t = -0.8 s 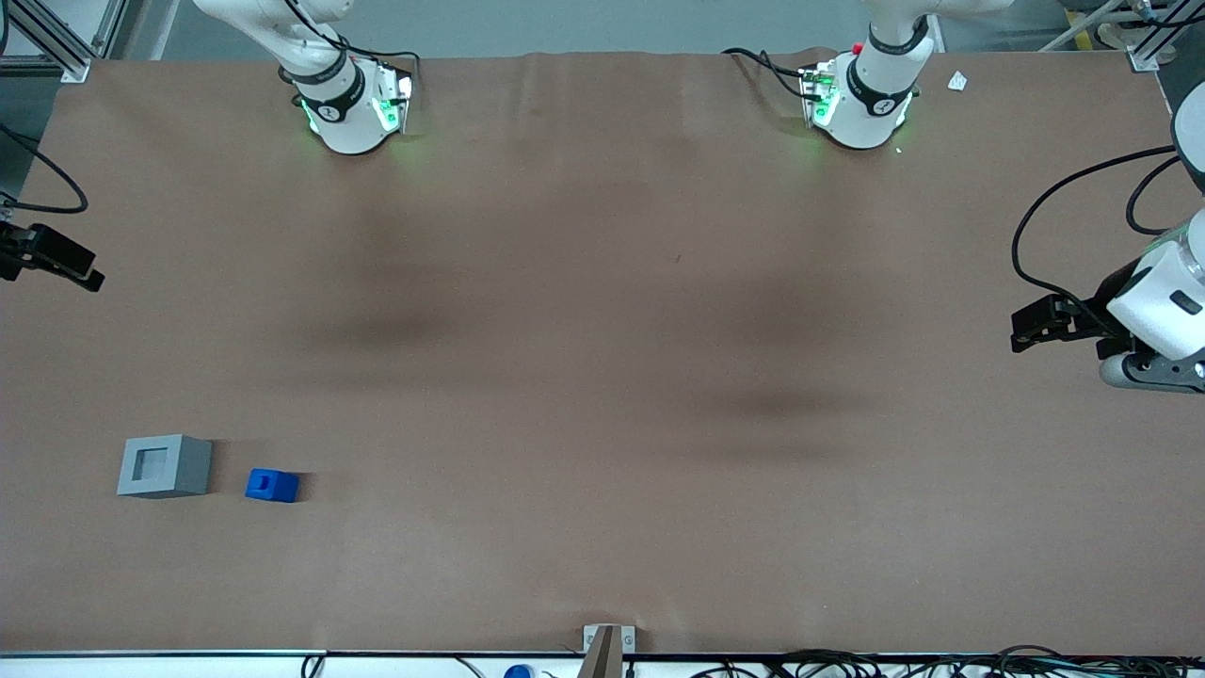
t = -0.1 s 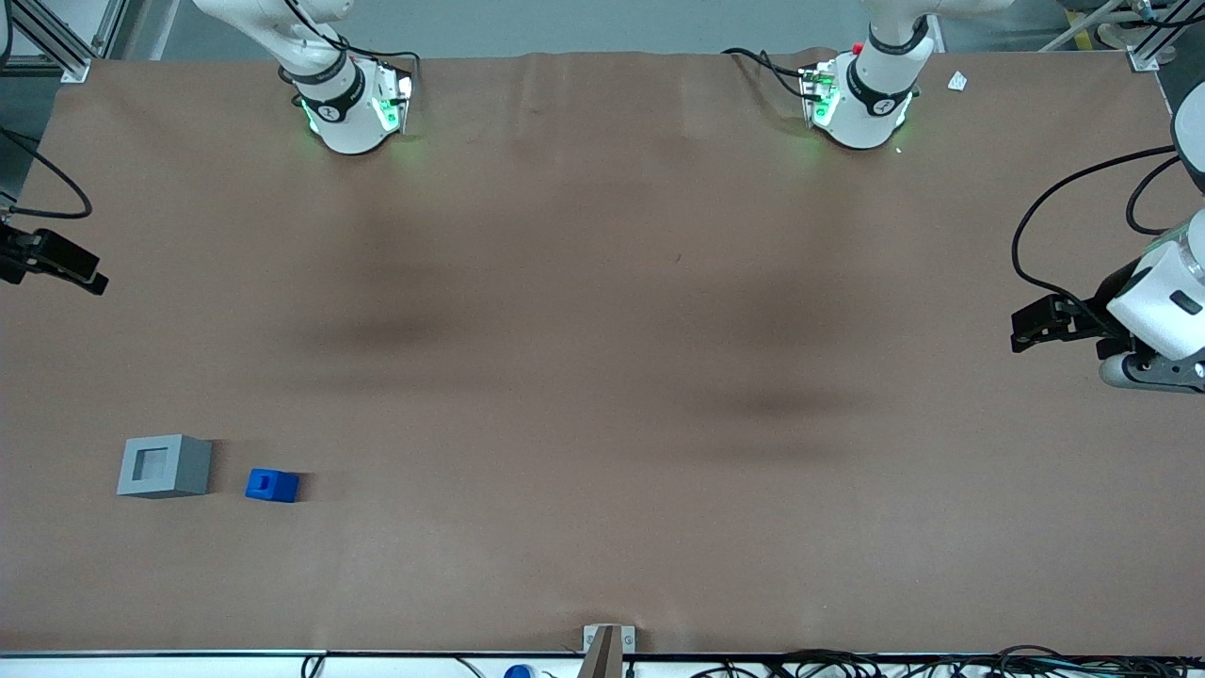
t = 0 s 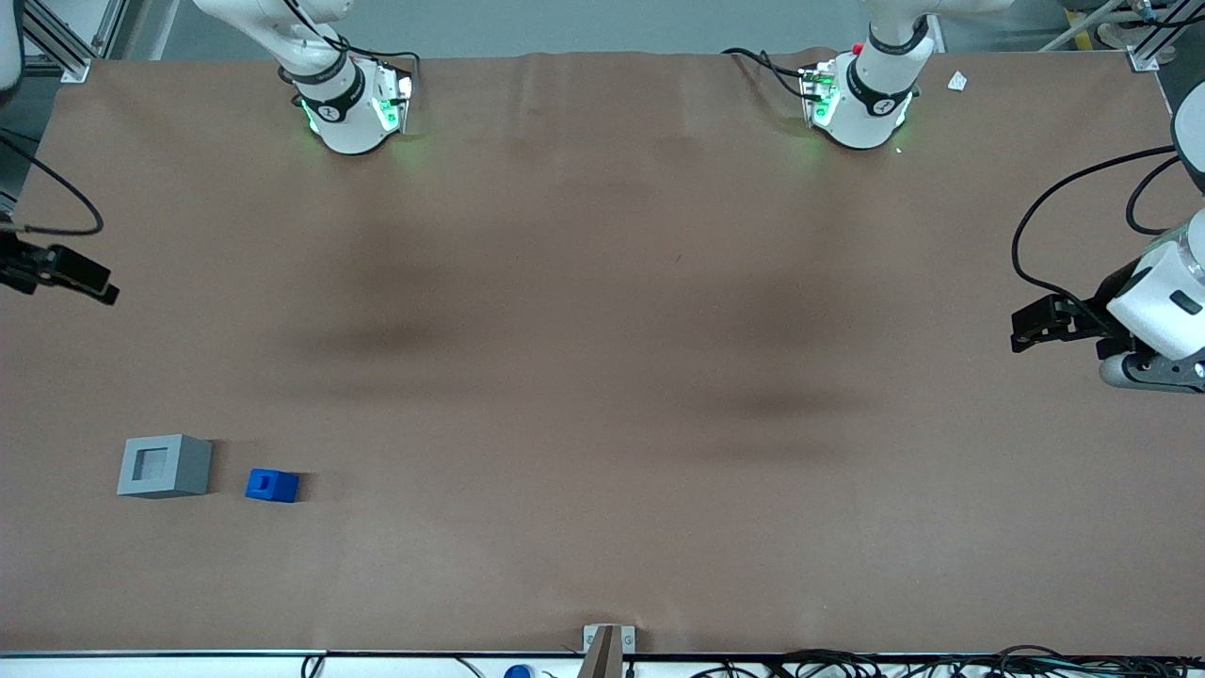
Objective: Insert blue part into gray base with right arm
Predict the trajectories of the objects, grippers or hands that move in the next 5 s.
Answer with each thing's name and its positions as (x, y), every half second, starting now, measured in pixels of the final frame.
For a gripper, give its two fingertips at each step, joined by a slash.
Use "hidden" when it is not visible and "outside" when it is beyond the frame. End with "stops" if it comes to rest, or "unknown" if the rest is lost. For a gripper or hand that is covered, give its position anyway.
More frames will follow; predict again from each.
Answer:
blue part: (271, 486) (271, 486) (271, 486) (271, 486) (271, 486) (270, 483) (225, 473) (158, 461) (134, 460) (127, 463) (125, 462)
gripper: (44, 292)/(116, 301) (157, 397)/(215, 404) (214, 446)/(264, 453) (236, 466)/(285, 472) (247, 476)/(293, 481) (259, 481)/(286, 485) (216, 471)/(243, 472) (134, 459)/(164, 456) (112, 456)/(142, 451) stops

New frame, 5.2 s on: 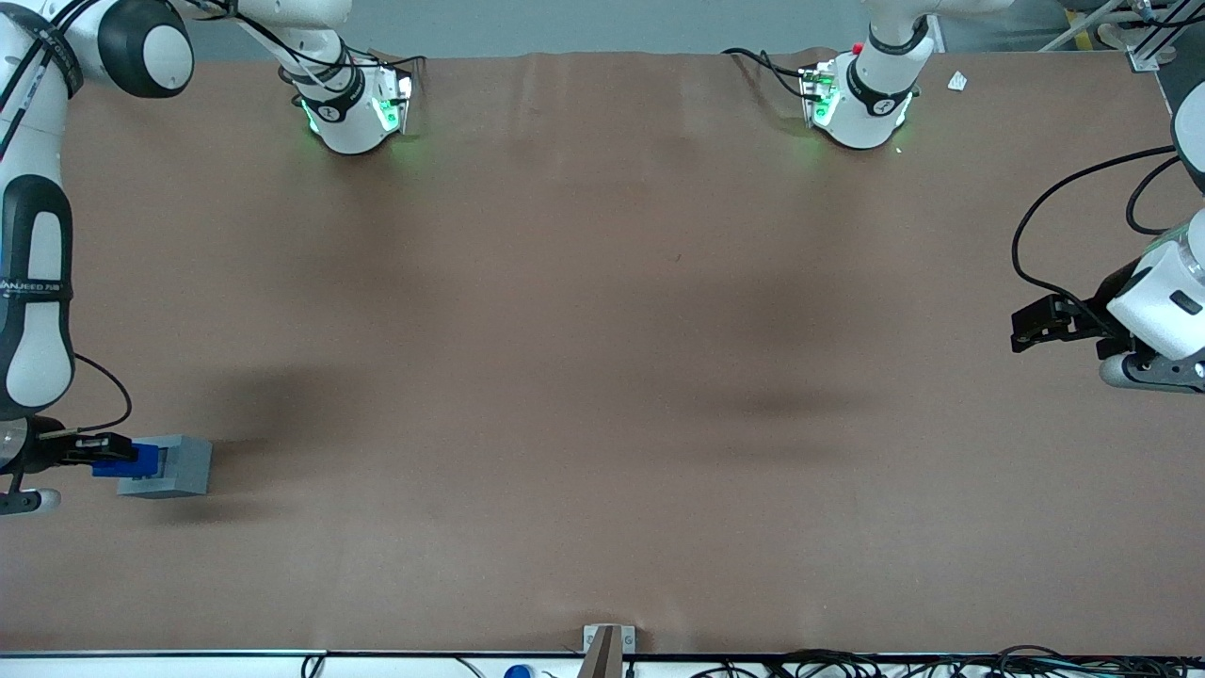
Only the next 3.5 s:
gripper: (107, 460)/(136, 456) (111, 458)/(140, 455) (116, 457)/(144, 454) (115, 457)/(144, 454) (115, 460)/(144, 457) (118, 463)/(147, 460) (107, 465)/(153, 463) (30, 399)/(94, 397)

